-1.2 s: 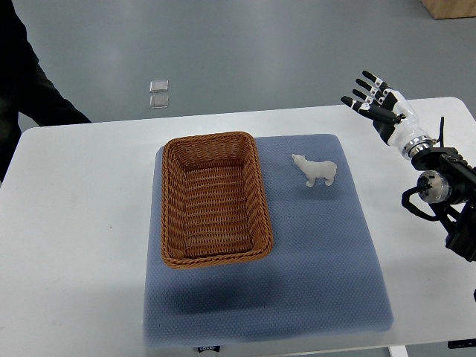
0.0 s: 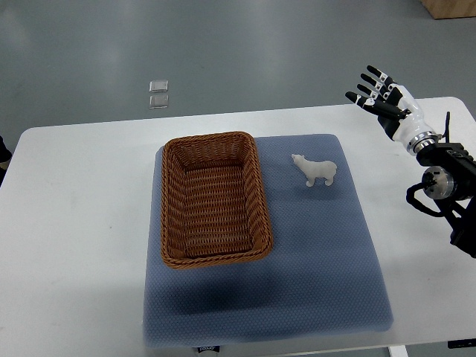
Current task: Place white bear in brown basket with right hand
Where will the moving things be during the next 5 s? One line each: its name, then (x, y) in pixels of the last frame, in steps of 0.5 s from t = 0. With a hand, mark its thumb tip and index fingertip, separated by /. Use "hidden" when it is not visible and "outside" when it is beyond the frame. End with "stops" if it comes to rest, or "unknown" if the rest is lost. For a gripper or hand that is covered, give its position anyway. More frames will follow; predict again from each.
white toy bear: (315, 170) (315, 170) (315, 170) (315, 170) (315, 170) (315, 169) (314, 159) (292, 137) (250, 150) (232, 177) (225, 176)
right robot hand: (347, 94)/(358, 86) (342, 100)/(354, 88) (330, 134)/(333, 107) (321, 171)/(311, 130) (325, 188)/(305, 150) (325, 183)/(308, 157) (324, 169)/(316, 150) (300, 148)/(295, 126) (260, 157)/(241, 133) (257, 165)/(236, 135) (276, 137)/(272, 97)

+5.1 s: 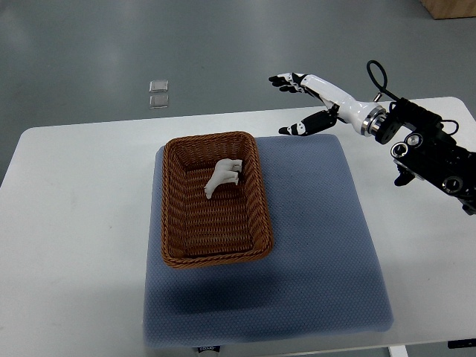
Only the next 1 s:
right robot hand: (280, 131)/(280, 89) (317, 120)/(325, 97) (347, 112)/(361, 103)

